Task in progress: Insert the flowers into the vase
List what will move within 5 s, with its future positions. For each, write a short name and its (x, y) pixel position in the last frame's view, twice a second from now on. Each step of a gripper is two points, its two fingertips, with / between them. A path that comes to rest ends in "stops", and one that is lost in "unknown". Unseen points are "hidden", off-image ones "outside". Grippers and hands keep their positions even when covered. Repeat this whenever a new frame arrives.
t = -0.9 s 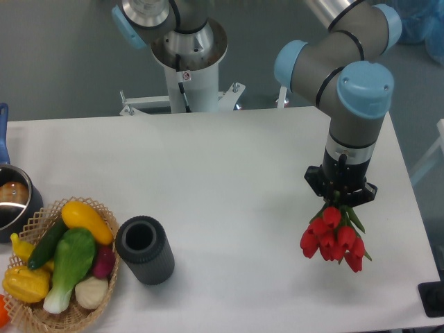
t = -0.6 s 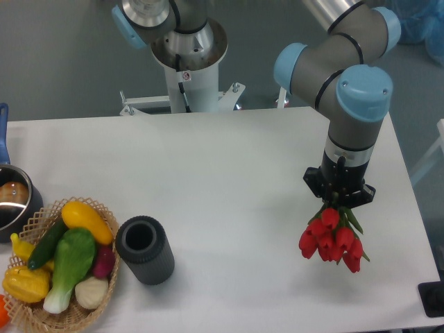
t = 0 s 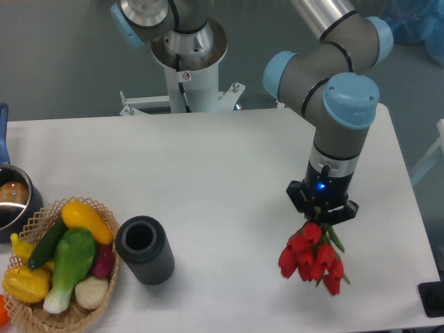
red tulip bouquet: (314, 250) (281, 275) (248, 262) (211, 216) (173, 169) (136, 154) (109, 173) (105, 189) (113, 197) (122, 205) (128, 214)
gripper: (315, 225)/(315, 225) (281, 254)/(281, 254) (254, 238)/(254, 238) (218, 203)/(218, 203) (182, 147)/(182, 147) (153, 146)/(153, 146) (120, 170)/(120, 170) (118, 181)/(118, 181) (127, 186)/(127, 186) (134, 196)/(134, 196) (141, 204)/(141, 204)

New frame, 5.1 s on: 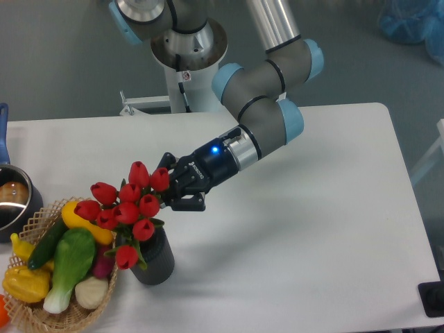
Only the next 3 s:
red tulip bouquet: (129, 216) (132, 225) (132, 227) (131, 232) (129, 238) stops
gripper: (142, 206)/(142, 206) (145, 215)/(144, 213) (151, 224)/(142, 209) (168, 228)/(153, 206) (213, 231)/(186, 200) (290, 201)/(255, 178) (371, 189)/(331, 173)

